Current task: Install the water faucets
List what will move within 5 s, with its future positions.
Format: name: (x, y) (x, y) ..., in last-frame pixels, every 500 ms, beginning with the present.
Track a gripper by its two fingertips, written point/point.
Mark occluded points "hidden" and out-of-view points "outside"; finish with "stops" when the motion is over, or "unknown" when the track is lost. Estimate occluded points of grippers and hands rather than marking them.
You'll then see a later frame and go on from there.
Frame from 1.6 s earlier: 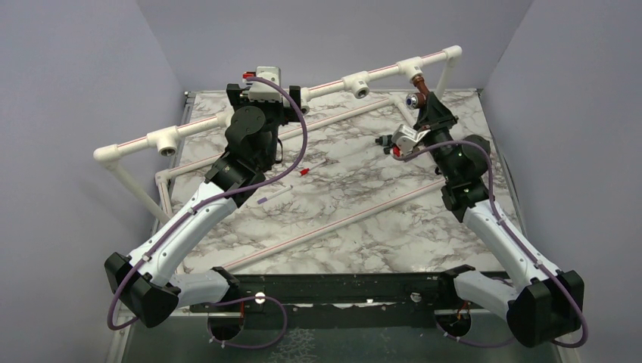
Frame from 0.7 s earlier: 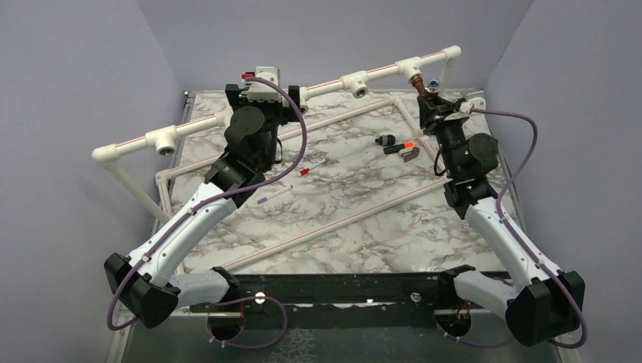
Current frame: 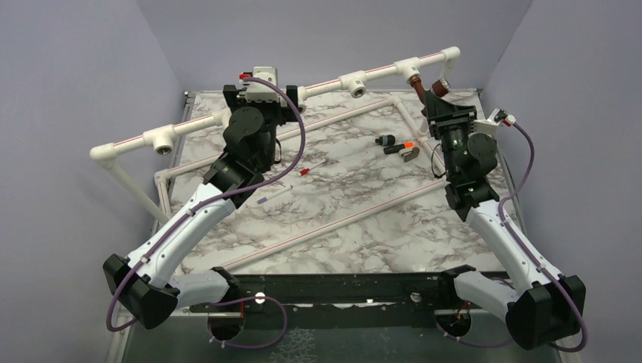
robot's right gripper: (426, 93)/(427, 98) (430, 95)/(428, 101) (426, 98)/(422, 115) (436, 103)/(442, 118) (436, 108)/(466, 109) (435, 128)/(458, 107) (436, 115)/(443, 97) (433, 102)/(436, 89) (432, 96)/(434, 91) (426, 100)/(432, 95) (419, 98)/(428, 96)

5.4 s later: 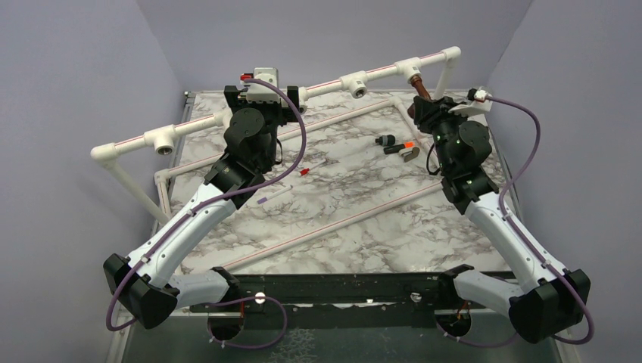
robot's right gripper: (418, 96)/(424, 98) (419, 95)/(420, 101) (422, 94)/(419, 105) (430, 97)/(425, 117) (429, 111)/(439, 129) (426, 123)/(457, 115) (431, 130)/(453, 108) (430, 111)/(441, 93) (423, 102)/(429, 93) (422, 99)/(426, 96) (418, 97)/(427, 95)

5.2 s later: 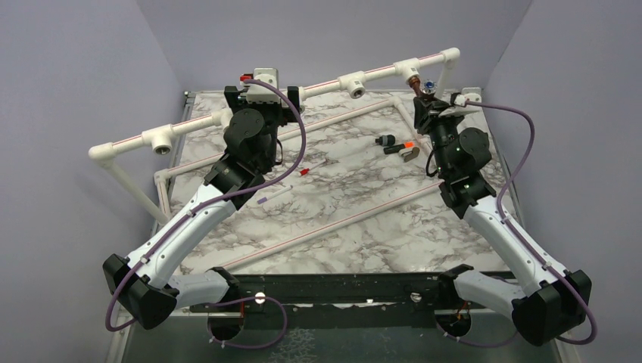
robot's right gripper: (417, 96)/(425, 96) (419, 95)/(423, 100) (425, 99)/(425, 106) (431, 99)/(430, 119) (433, 113)/(450, 127) (421, 130)/(452, 117) (431, 134)/(446, 113) (435, 110)/(444, 94) (430, 100)/(434, 90) (429, 99)/(432, 95) (418, 103)/(426, 101)

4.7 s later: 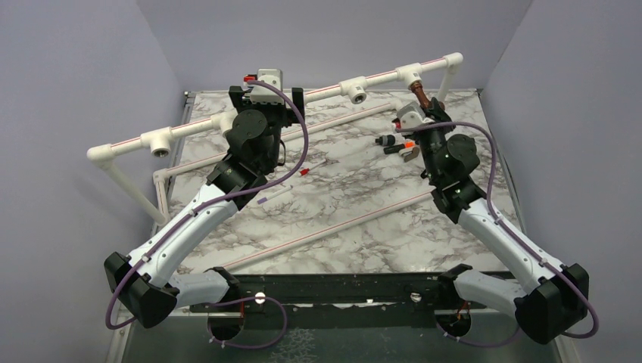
robot's right gripper: (423, 102)/(430, 98) (413, 100)/(422, 101) (414, 99)/(418, 103) (417, 99)/(416, 105) (419, 97)/(415, 117) (427, 108)/(436, 126) (427, 123)/(462, 121) (431, 122)/(459, 103) (425, 111)/(436, 93) (422, 103)/(426, 95) (420, 103)/(425, 99)

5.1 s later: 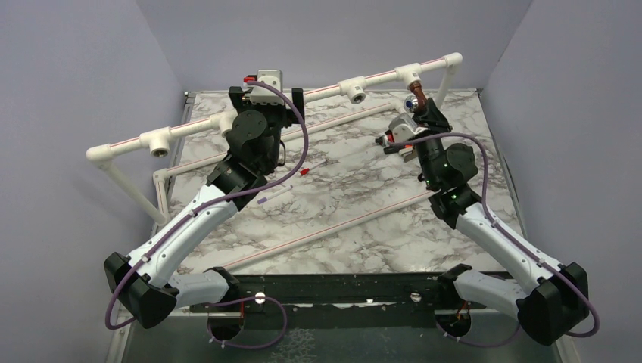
robot's right gripper: (419, 103)/(425, 99) (416, 101)/(425, 100) (417, 101)/(423, 106) (420, 102)/(424, 110) (419, 105)/(427, 123) (425, 114)/(452, 122) (437, 123)/(472, 107) (441, 120)/(456, 98) (431, 115)/(433, 94) (424, 114)/(424, 99) (422, 106)/(423, 103)

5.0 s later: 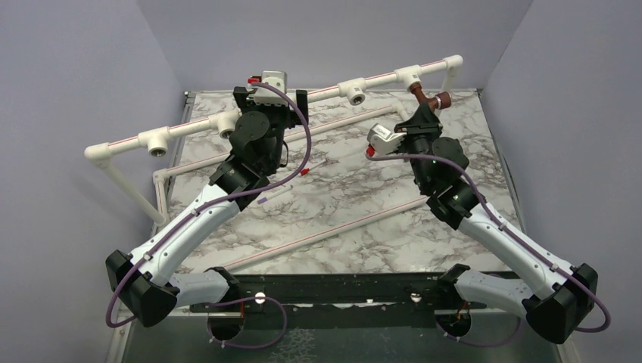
brown faucet with chrome knob: (428, 102) (423, 104) (423, 108) (423, 108) (423, 108) (423, 108) (423, 108) (423, 108) (420, 106) (416, 100) (416, 98)
robot's right gripper: (421, 106)/(423, 103) (417, 105)/(423, 103) (420, 105)/(427, 105) (401, 99)/(428, 103) (407, 115)/(443, 103) (407, 124)/(436, 109) (422, 112)/(439, 105) (418, 111)/(425, 109) (414, 107)/(419, 109) (414, 96)/(413, 101) (417, 93)/(415, 101)

